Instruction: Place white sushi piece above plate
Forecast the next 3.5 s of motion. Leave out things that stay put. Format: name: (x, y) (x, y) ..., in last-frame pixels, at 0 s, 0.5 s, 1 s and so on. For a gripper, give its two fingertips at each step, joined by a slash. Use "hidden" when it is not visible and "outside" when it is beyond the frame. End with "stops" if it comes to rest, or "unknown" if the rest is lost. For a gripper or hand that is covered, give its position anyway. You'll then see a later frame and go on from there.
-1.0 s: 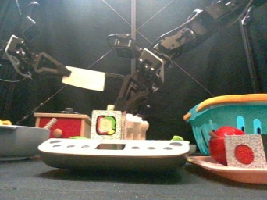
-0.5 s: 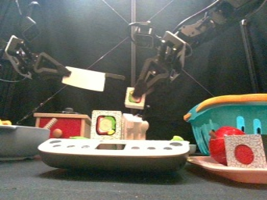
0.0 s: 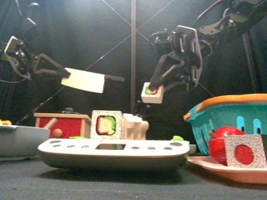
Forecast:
white sushi piece: (152, 93) (168, 100) (179, 105) (187, 109) (193, 122) (197, 141) (192, 145) (186, 149)
right gripper: (151, 89)/(156, 94) (165, 95)/(173, 98) (175, 101)/(185, 103) (182, 107)/(194, 107) (187, 121)/(201, 120) (190, 142)/(206, 139) (185, 144)/(206, 143) (179, 146)/(206, 148)

